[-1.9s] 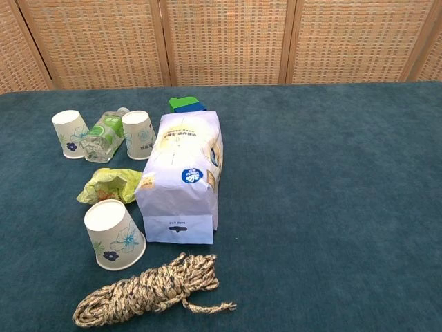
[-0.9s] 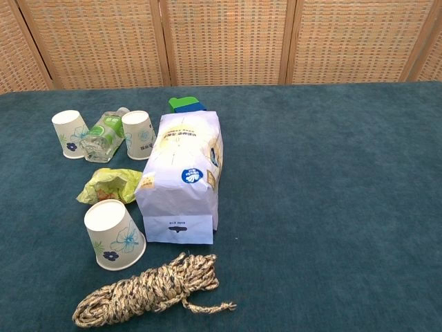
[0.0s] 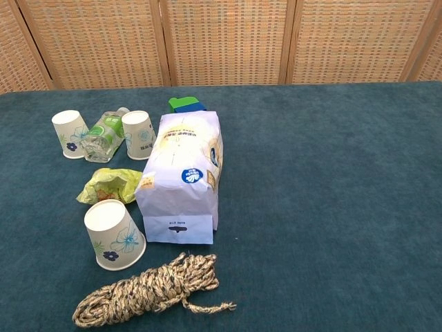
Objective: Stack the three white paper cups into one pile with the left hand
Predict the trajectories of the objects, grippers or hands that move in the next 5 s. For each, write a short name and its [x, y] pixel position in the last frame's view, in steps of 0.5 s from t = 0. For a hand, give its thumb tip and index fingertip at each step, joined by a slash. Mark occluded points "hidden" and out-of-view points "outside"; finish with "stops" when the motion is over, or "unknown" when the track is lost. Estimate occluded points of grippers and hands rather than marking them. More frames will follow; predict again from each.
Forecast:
white floral paper cup: [115, 235] [115, 235] [115, 235] [115, 235] [115, 235] [110, 238] [100, 210] [79, 145] [95, 100] [123, 101] [127, 100]
left robot hand: outside [0, 194]/[23, 122] [21, 220]/[76, 154] [59, 226]/[108, 173] [77, 234]/[123, 187] [86, 242]/[120, 205] [78, 214]/[108, 180] [56, 147]/[83, 114] [78, 99]/[95, 71] [111, 100]/[125, 75] [117, 99]/[128, 75]

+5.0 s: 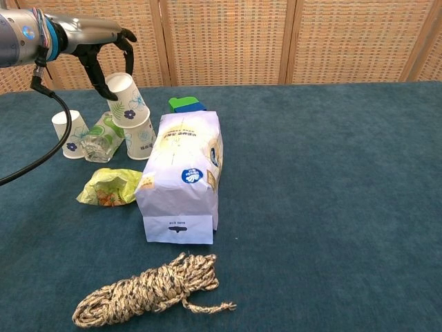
white floral paper cup: [127, 100] [136, 125] [138, 131] stops
white floral paper cup: [72, 134] [72, 134] [72, 134] [72, 134] [72, 134] [72, 134] [70, 135] [73, 110] [104, 86] [126, 87] [132, 100]
left robot hand: [117, 99]/[128, 75] [125, 103]/[145, 57] [67, 94]/[90, 38] [13, 107]/[37, 55] [25, 121]/[47, 78] [46, 129]/[64, 95] [57, 132]/[67, 109] [62, 108]/[69, 84] [91, 84]/[99, 58] [114, 83]/[123, 58] [119, 94]/[129, 66]

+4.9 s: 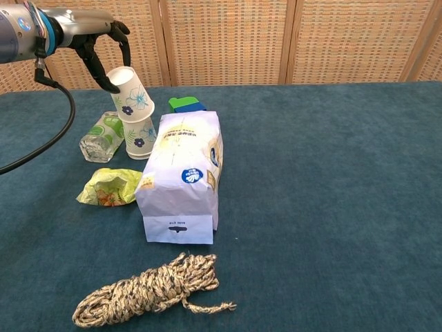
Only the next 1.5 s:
white floral paper cup: [131, 95] [137, 122] [137, 125] [137, 128]
left robot hand: [119, 91]/[127, 66] [118, 105]/[135, 64] outside outside

